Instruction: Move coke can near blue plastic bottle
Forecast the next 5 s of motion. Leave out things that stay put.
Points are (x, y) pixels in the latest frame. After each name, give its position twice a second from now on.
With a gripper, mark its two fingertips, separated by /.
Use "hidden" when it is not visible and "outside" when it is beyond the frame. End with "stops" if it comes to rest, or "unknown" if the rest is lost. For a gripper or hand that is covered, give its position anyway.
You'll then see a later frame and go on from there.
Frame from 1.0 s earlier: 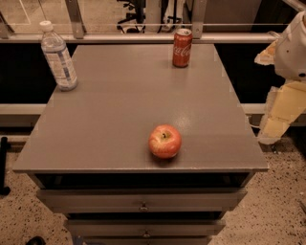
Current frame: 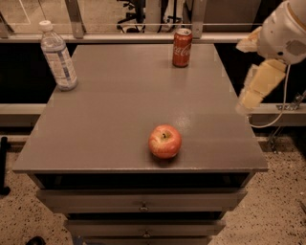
red coke can: (182, 48) (182, 48) (182, 48) (182, 48) (182, 48) (182, 48) (182, 48) (181, 46) (180, 44) (170, 39) (164, 41)
robot gripper with yellow fingers: (241, 110)/(238, 47) (215, 87)/(222, 34) (210, 85)/(219, 33) (203, 79)/(218, 31) (188, 65)/(215, 26) (171, 55)/(197, 28) (162, 51)/(185, 29) (162, 49)/(179, 31) (163, 46)/(172, 33) (151, 41)/(162, 29) (145, 43)/(156, 30)

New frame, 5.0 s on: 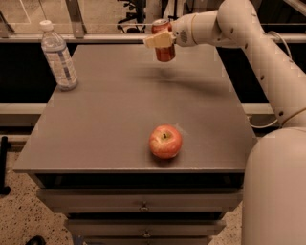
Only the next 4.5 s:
red coke can: (164, 41) (147, 49) (129, 53) (111, 56) (93, 59) (89, 63) (85, 66) (83, 69) stops
robot gripper with yellow fingers: (145, 43)/(156, 30) (128, 52)/(138, 38) (110, 57)/(121, 41) (91, 60)/(103, 43) (73, 62)/(85, 45) (69, 66)/(82, 48) (65, 69)/(79, 52) (62, 74)/(80, 52) (61, 81)/(89, 45) (85, 73)/(110, 34)

